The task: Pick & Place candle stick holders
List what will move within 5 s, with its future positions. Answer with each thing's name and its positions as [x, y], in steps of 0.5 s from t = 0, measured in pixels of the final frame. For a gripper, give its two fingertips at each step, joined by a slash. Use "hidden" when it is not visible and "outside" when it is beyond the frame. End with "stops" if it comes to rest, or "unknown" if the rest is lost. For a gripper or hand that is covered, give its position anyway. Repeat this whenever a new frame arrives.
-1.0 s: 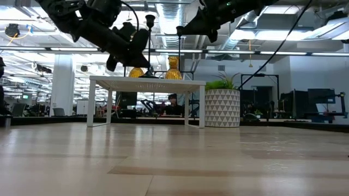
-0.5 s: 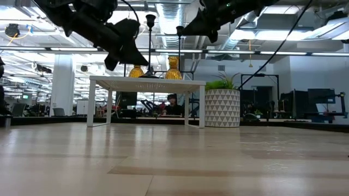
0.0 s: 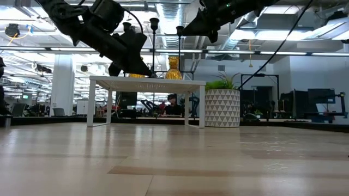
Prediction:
robot's left gripper: [151, 74]/[151, 74] [144, 38]/[144, 38] [128, 5]/[128, 5] outside [116, 0]/[116, 0] [116, 1]/[116, 1] [116, 1]/[116, 1] [117, 2]/[117, 2] outside [94, 22]/[94, 22] [96, 43]/[96, 43]
robot's right gripper: [182, 33]/[182, 33] [182, 28]/[182, 28] outside outside outside outside [279, 24]/[279, 24] [274, 37]/[274, 37] [274, 38]/[274, 38] [276, 54]/[276, 54] [278, 46]/[278, 46]

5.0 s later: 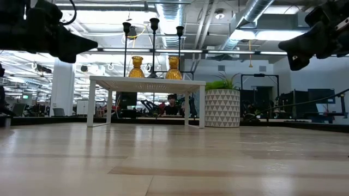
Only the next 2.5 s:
robot's right gripper: [278, 46]/[278, 46] [284, 57]/[284, 57] [278, 66]/[278, 66] stops

